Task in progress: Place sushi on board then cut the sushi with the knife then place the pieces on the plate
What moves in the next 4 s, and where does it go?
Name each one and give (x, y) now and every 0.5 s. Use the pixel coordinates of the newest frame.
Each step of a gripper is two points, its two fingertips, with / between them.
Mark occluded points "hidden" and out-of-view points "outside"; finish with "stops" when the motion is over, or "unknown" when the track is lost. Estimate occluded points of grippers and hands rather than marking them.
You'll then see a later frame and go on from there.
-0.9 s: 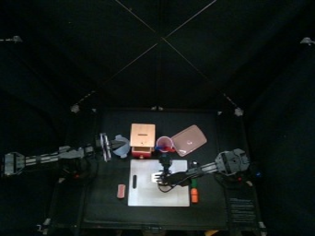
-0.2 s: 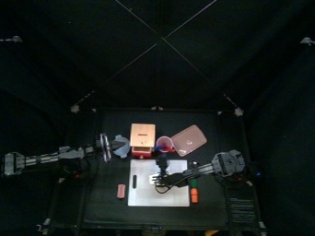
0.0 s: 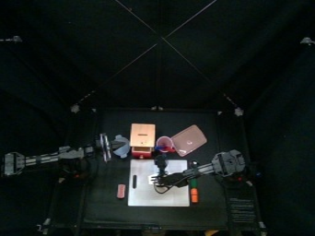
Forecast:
left gripper: (125, 142)/(125, 144) (126, 139)/(126, 140) (125, 133)/(125, 134) (127, 132)/(127, 133) stops
right gripper: (158, 187)/(158, 174) (163, 184)/(166, 172) (174, 177)/(184, 166) (178, 164)/(184, 151) (177, 160)/(179, 146) (170, 160)/(171, 146) (166, 159)/(167, 146) (165, 158)/(165, 146) (164, 157)/(164, 146)

